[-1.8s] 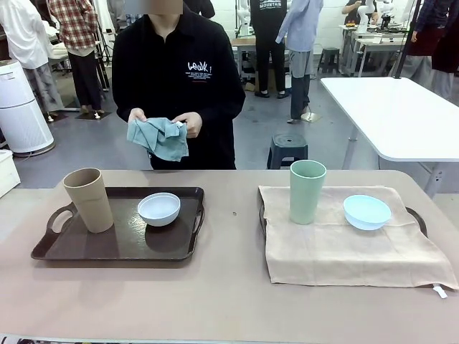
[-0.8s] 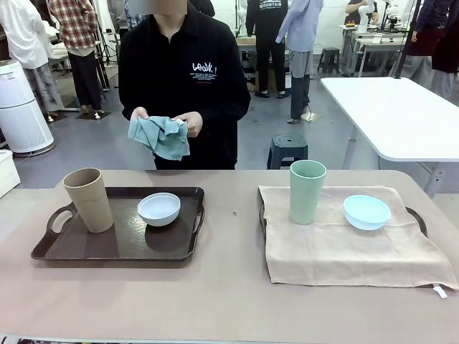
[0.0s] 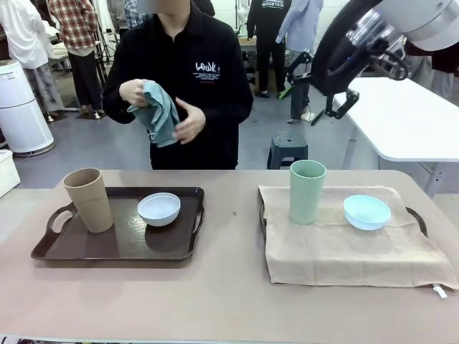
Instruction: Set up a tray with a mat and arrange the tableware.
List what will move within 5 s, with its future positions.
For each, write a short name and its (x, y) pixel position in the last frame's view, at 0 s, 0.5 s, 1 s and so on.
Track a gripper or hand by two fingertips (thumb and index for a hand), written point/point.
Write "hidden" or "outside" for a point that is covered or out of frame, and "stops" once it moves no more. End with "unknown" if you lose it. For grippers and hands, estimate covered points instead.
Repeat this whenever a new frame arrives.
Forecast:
teal cloth mat: (156, 115) (161, 122) (156, 116) (164, 113) hidden hidden hidden hidden hidden (159, 128) (160, 133)
hand on the left: (146, 84)/(148, 92) (155, 95)/(153, 104) (165, 87)/(161, 95) (158, 91)/(155, 100) outside outside outside outside (148, 103)/(143, 112) (139, 118)/(135, 127) (136, 129)/(134, 139)
hand on the right: (176, 99)/(175, 128) (169, 100)/(164, 110) (168, 101)/(164, 107) (174, 103)/(170, 110) outside outside outside outside outside (199, 80)/(195, 85) outside
robot's left gripper: outside outside outside/(11, 163) outside/(9, 164) (27, 177)/(43, 156) (47, 178)/(59, 156) (37, 195)/(58, 175) (33, 202)/(58, 182) (48, 204)/(69, 185) (67, 207)/(89, 190) (71, 211)/(96, 195)
robot's right gripper: (312, 122)/(283, 97) (314, 106)/(283, 82) (217, 122)/(180, 117) (215, 118)/(179, 114) (198, 163)/(165, 170) (191, 167)/(158, 173) (191, 175)/(159, 181) (190, 179)/(159, 185) (189, 195)/(159, 200) (193, 200)/(163, 205) (195, 200)/(165, 204)

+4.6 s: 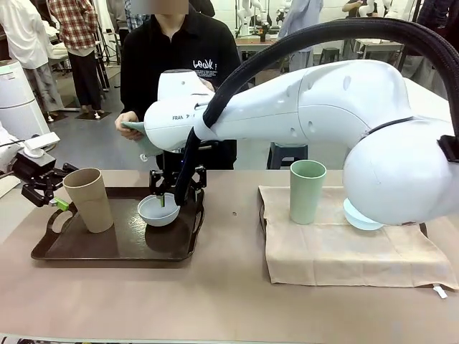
tall brown cup: (89, 200) (90, 202) (91, 202) (92, 201) (97, 204) (97, 204) (95, 204) (93, 204) (70, 182) (53, 161) (43, 143)
small white bowl: (159, 209) (159, 209) (159, 209) (159, 209) (161, 210) (161, 210) (162, 209) (163, 209) (157, 202) (150, 188) (143, 169)
teal cloth mat: (159, 128) (161, 134) (164, 129) (166, 123) (161, 120) (169, 117) (168, 126) (167, 136) (168, 135) (164, 133) (156, 132)
hand on the left: (137, 122)/(133, 131) (136, 130)/(134, 140) (148, 107)/(148, 116) (159, 85)/(161, 92) (151, 83)/(149, 90) (153, 93)/(148, 100) (159, 99)/(153, 106) (165, 106)/(158, 111) (152, 107)/(148, 113) (126, 100)/(125, 108) (95, 88)/(96, 100)
hand on the right: (199, 80)/(195, 85) outside outside (168, 78)/(161, 75) (169, 75)/(161, 72) (161, 94)/(153, 92) outside outside outside outside (217, 91)/(212, 98)
robot's left gripper: (68, 208)/(91, 191) (73, 211)/(98, 195) (79, 211)/(103, 195) (91, 209)/(99, 203) (87, 214)/(110, 200) (87, 214)/(110, 200) (94, 212)/(109, 203) (84, 215)/(108, 200) (61, 200)/(87, 185) (37, 167)/(64, 150) (33, 154)/(60, 136)
robot's right gripper: (193, 201)/(164, 205) (195, 200)/(165, 204) (194, 205)/(169, 209) (190, 212)/(174, 215) (181, 211)/(179, 211) (181, 209)/(179, 210) (182, 209)/(181, 209) (182, 209)/(181, 209) (180, 207)/(178, 208) (167, 180)/(165, 180) (166, 164)/(164, 164)

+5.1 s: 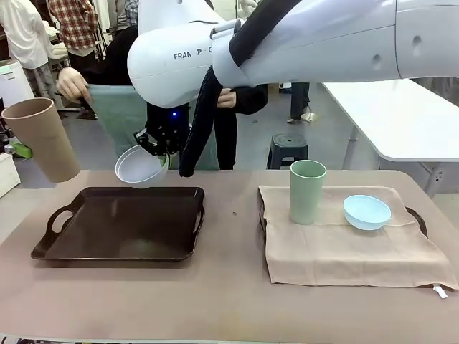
tall brown cup: (42, 139) (44, 141) (44, 141) (44, 141) (44, 141) (44, 141) (44, 141) (49, 147) (54, 156) (69, 171) (82, 183)
small white bowl: (141, 166) (142, 165) (142, 165) (142, 165) (142, 165) (142, 165) (142, 165) (150, 170) (154, 176) (158, 191) (160, 201)
teal cloth mat: (155, 132) (136, 157) (121, 199) (120, 224) (121, 231) stops
hand on the left: (88, 85)/(90, 99) (58, 133)/(59, 143) (40, 195)/(31, 200) (46, 202)/(36, 210) (68, 192)/(57, 201) (94, 185)/(75, 191) (132, 159)/(121, 165) (159, 143)/(154, 149) (161, 143)/(155, 151) (161, 145)/(161, 152) (161, 148)/(163, 153)
hand on the right: (217, 91)/(212, 98) (203, 139)/(197, 149) (187, 197)/(186, 209) (191, 203)/(199, 213) (200, 192)/(210, 199) (206, 184)/(213, 187) (200, 165)/(203, 171) (196, 151)/(196, 161) stops
robot's left gripper: (32, 154)/(59, 136) (35, 155)/(62, 138) (35, 155)/(61, 138) (35, 155)/(61, 138) (34, 155)/(61, 138) (34, 155)/(61, 138) (34, 155)/(61, 138) (37, 159)/(63, 142) (47, 174)/(72, 157) (61, 184)/(82, 167) (74, 196)/(94, 180)
robot's right gripper: (167, 164)/(165, 165) (168, 164)/(166, 164) (167, 163)/(165, 163) (167, 163)/(165, 163) (167, 163)/(165, 163) (167, 163)/(165, 163) (167, 163)/(165, 163) (170, 168)/(168, 168) (179, 185)/(177, 185) (180, 195)/(179, 195) (179, 204)/(178, 204)

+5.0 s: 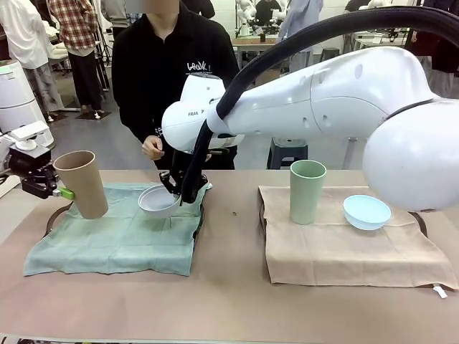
tall brown cup: (82, 183) (87, 190) (91, 196) stops
hand on the left: (161, 148)/(163, 153) (161, 149)/(162, 155) (164, 150)/(165, 156) (166, 150)/(166, 156) (166, 149)/(165, 155) (166, 149)/(164, 154) (171, 145)/(168, 152) (184, 145)/(180, 152) (202, 150)/(199, 155) (200, 152)/(197, 158) (177, 155)/(176, 160)
hand on the right: (199, 152)/(199, 160) (199, 153)/(199, 161) (201, 153)/(201, 160) (202, 153)/(202, 160) (204, 153)/(203, 158) (209, 151)/(208, 158) (214, 148)/(213, 156) (227, 148)/(226, 156) (250, 151)/(247, 159) (253, 155)/(253, 160) (232, 154)/(231, 159)
robot's left gripper: (74, 196)/(94, 180) (79, 202)/(99, 186) (83, 208)/(102, 193) (80, 210)/(101, 193) (63, 214)/(85, 198) (40, 192)/(53, 174) (37, 184)/(35, 163) (17, 152)/(23, 151) (17, 171)/(22, 165) (20, 170)/(23, 164) (62, 152)/(43, 149)
robot's right gripper: (179, 204)/(178, 204) (181, 209)/(179, 209) (181, 210)/(180, 210) (189, 208)/(172, 208) (185, 198)/(163, 199) (195, 188)/(162, 190) (214, 170)/(178, 177) (224, 156)/(184, 167) (223, 155)/(184, 165) (222, 155)/(183, 165) (291, 164)/(252, 152)

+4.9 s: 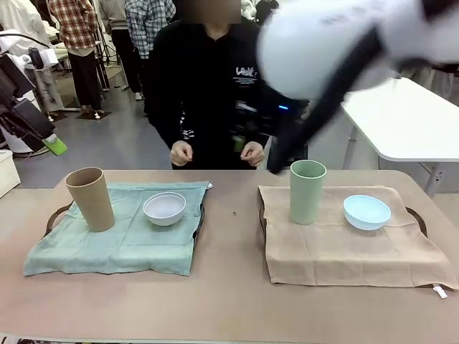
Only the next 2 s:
hand on the left: (191, 155)/(189, 160) (121, 154)/(120, 162) (87, 156)/(85, 163) (98, 159)/(97, 166) (106, 163)/(106, 169)
hand on the right: (243, 154)/(242, 159) (189, 151)/(186, 157) (181, 153)/(179, 160) (178, 157)/(179, 162) (176, 159)/(180, 164)
robot's left gripper: (59, 154)/(41, 151) (63, 148)/(48, 151) (13, 88)/(33, 123) (3, 86)/(24, 127) outside/(7, 142)
robot's right gripper: (270, 159)/(231, 149) (285, 157)/(247, 141) (359, 127)/(350, 84) (373, 126)/(374, 77) (406, 145)/(421, 95)

